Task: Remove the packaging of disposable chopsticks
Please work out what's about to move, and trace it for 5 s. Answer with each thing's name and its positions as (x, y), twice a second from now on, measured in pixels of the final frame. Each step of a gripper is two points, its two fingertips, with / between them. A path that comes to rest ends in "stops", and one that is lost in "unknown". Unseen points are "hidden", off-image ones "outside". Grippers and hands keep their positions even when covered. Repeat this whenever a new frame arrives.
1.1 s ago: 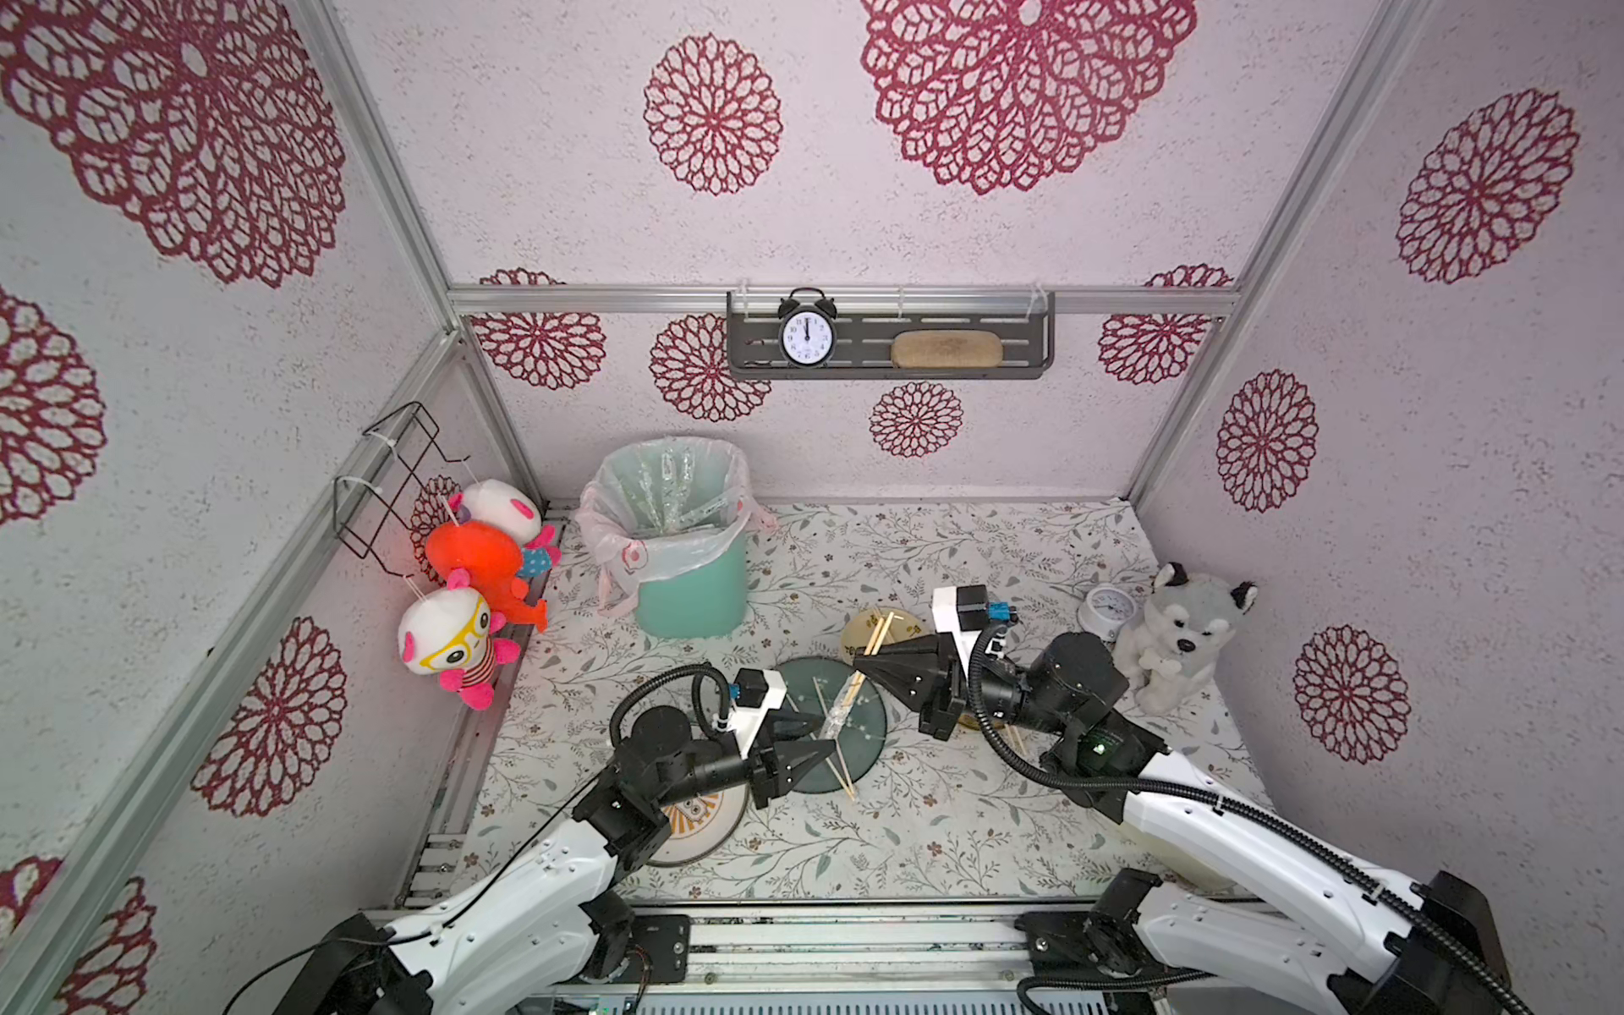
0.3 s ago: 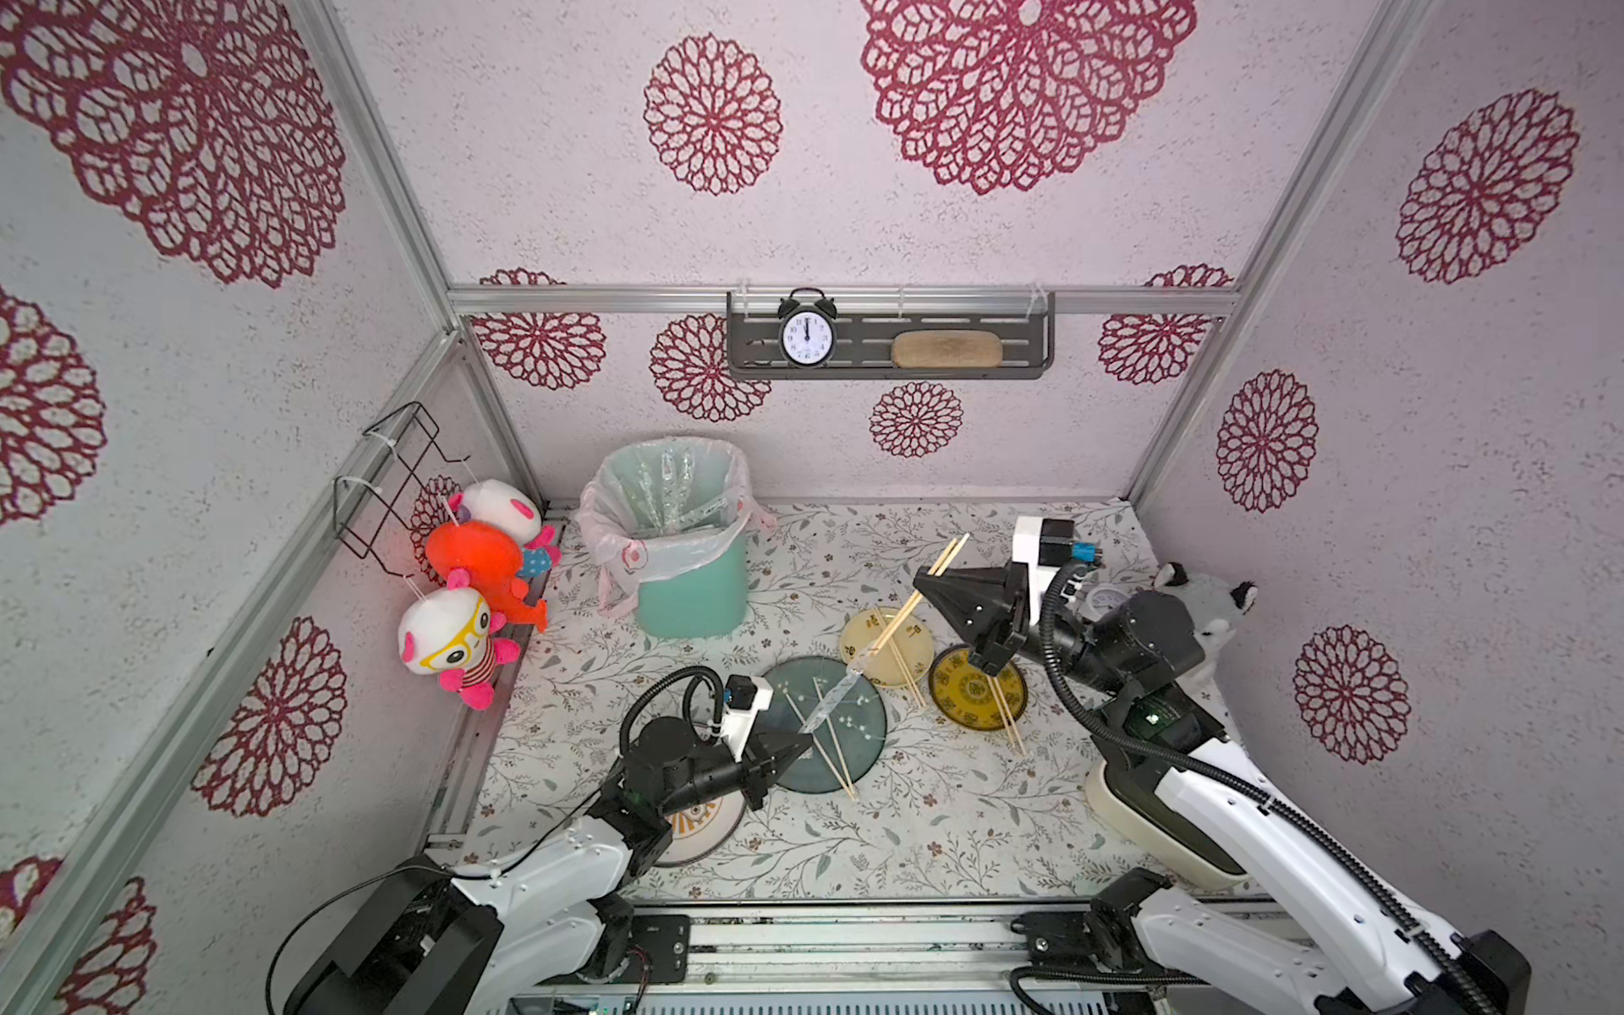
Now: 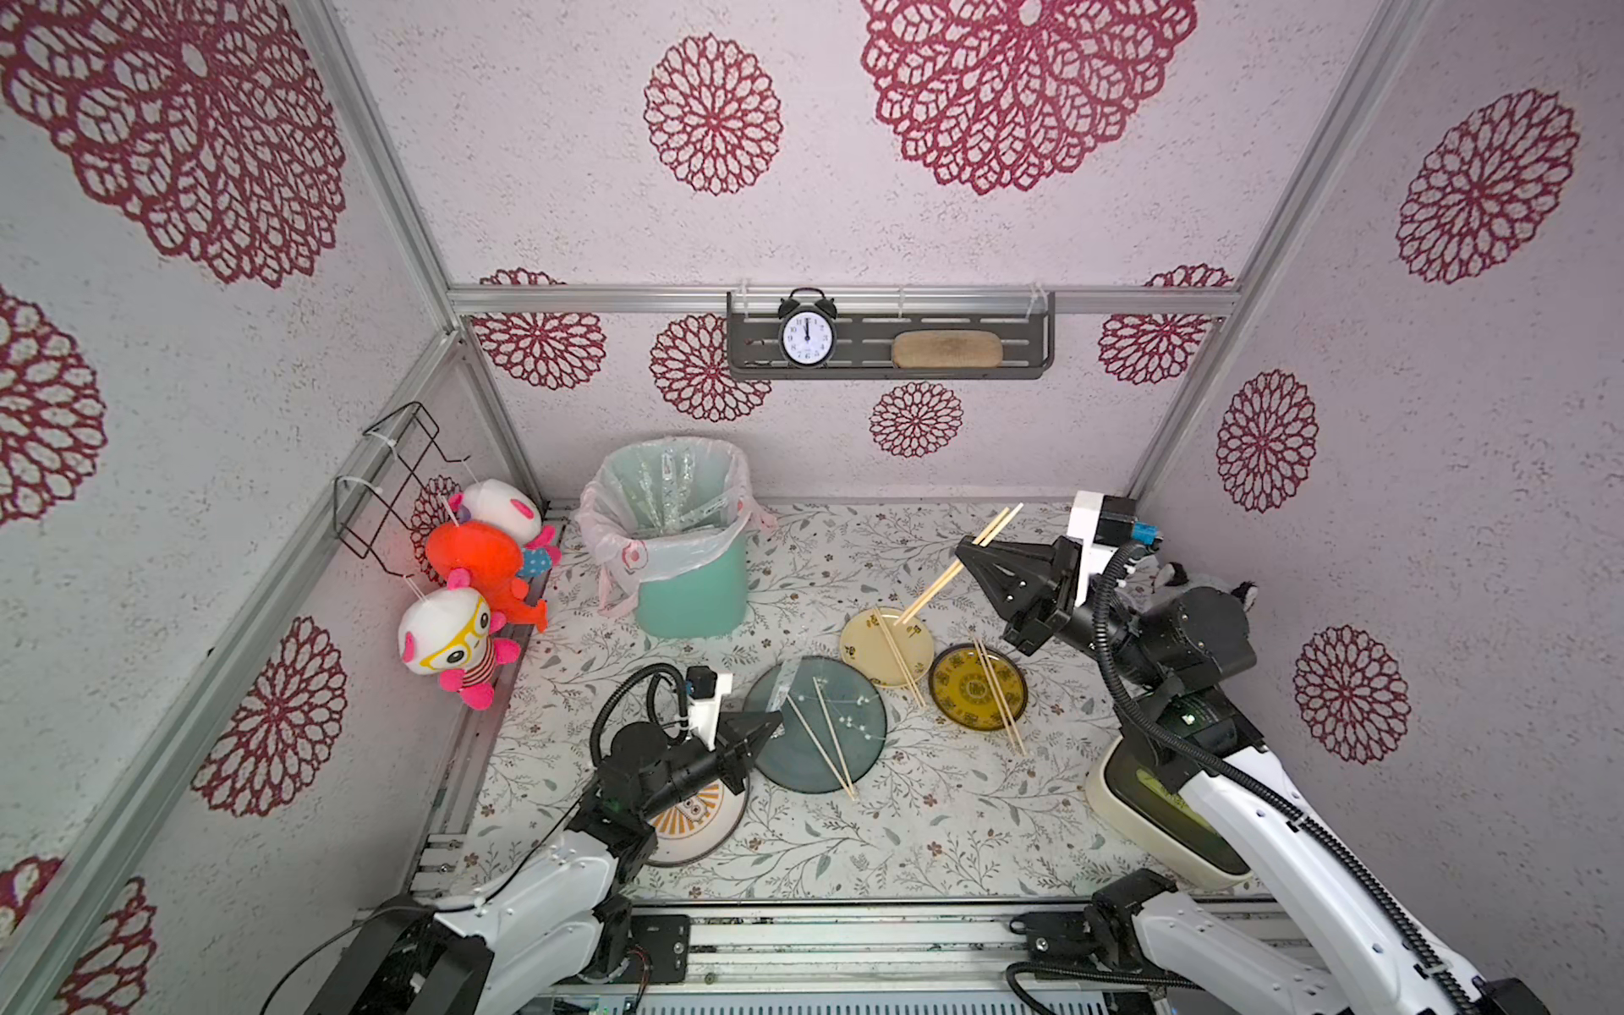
wooden disposable chopsticks: (959, 563) (807, 670) (736, 771) (723, 785) (716, 791) (718, 789) (718, 788) (718, 779) (703, 764) (695, 773) (697, 777)
clear plastic chopstick wrapper: (779, 690) (665, 520) (660, 497) (651, 489) (649, 484) (655, 482) (656, 484) (654, 485) stops
robot's left gripper: (780, 718)/(781, 718) (682, 592)/(684, 593) (665, 577)/(667, 577) (651, 558)/(652, 558) stops
robot's right gripper: (959, 546)/(960, 543) (795, 646)/(796, 645) (707, 731)/(709, 729) (686, 761)/(688, 759) (691, 765)/(693, 763) (694, 771)/(696, 769) (692, 766)/(694, 764) (691, 761)/(693, 759) (668, 737)/(671, 735) (667, 751)/(669, 749) (670, 755)/(671, 753)

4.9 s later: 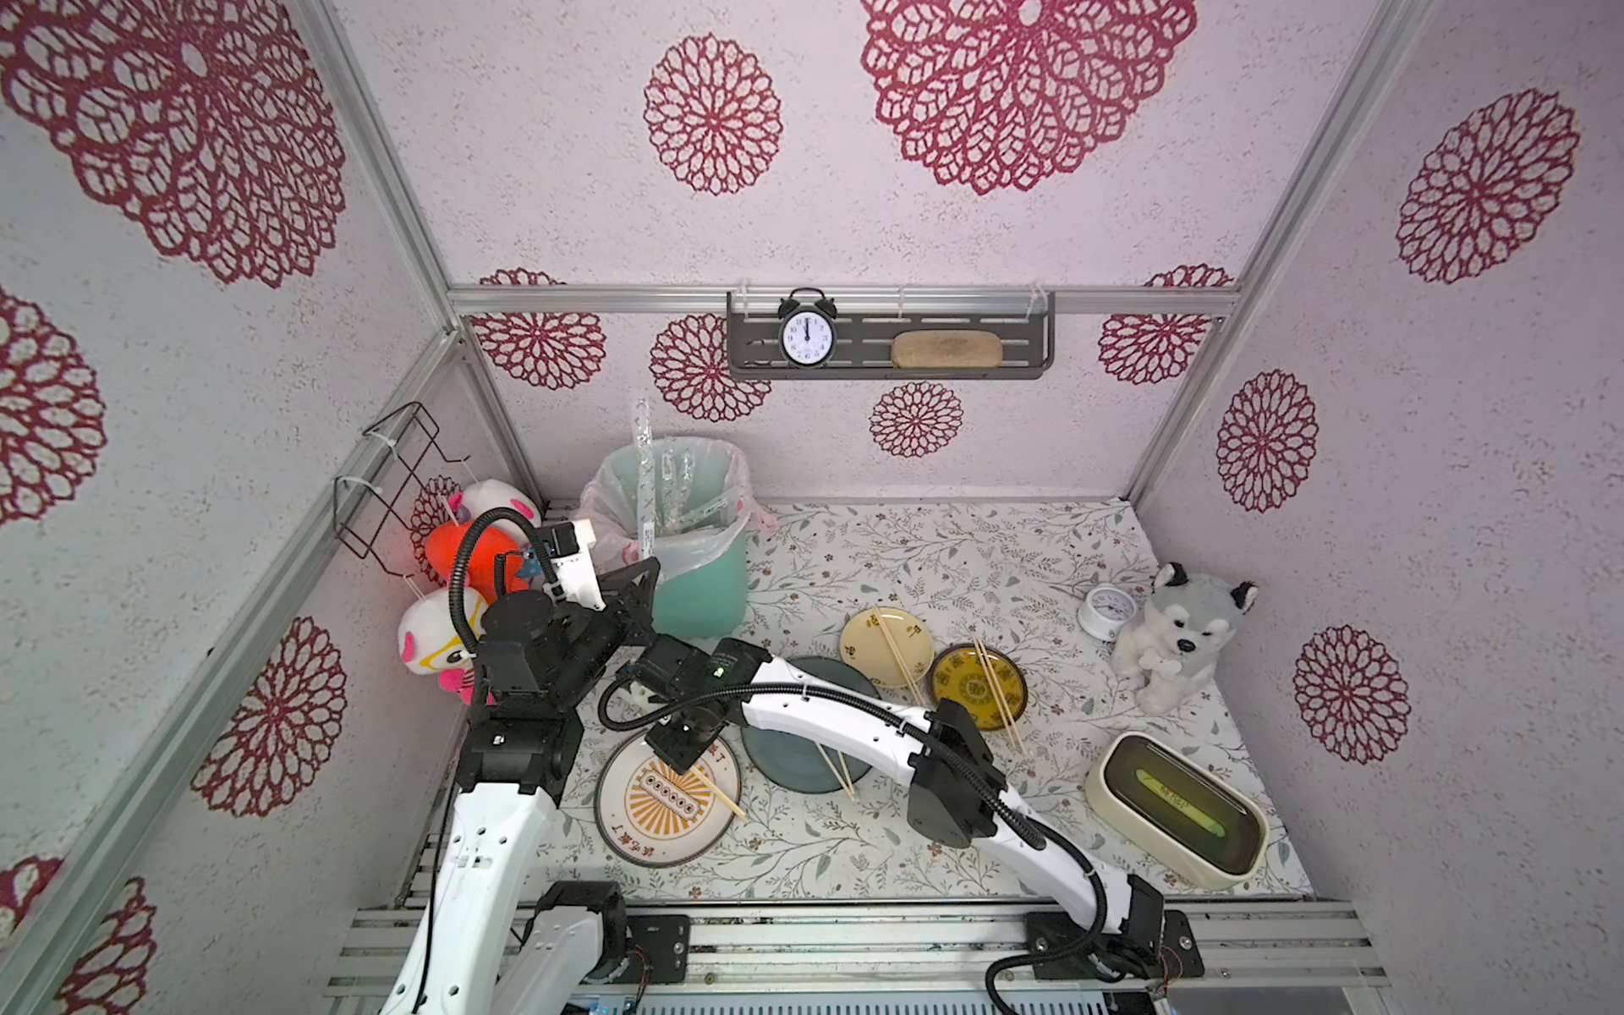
clear plastic chopstick wrapper: (645, 480) (643, 478) (640, 477) (639, 477) (633, 447) (665, 438) (688, 474) stops
robot's left gripper: (654, 563)/(656, 563) (652, 563)/(654, 563) (651, 563)/(653, 562) (650, 563)/(652, 563) (636, 522)/(637, 521) (658, 497)/(660, 497) (620, 500)/(686, 490) (645, 454)/(685, 449) (495, 540)/(587, 518) (556, 672)/(632, 655) (551, 657)/(619, 641)
robot's right gripper: (669, 753)/(671, 751) (671, 760)/(673, 758) (670, 766)/(680, 756) (669, 765)/(678, 756) (666, 749)/(694, 714) (760, 704)/(799, 664) (800, 700)/(840, 662) (815, 701)/(856, 666) (1007, 623)/(1080, 606) (1058, 601)/(1133, 615) (1063, 641)/(1129, 657)

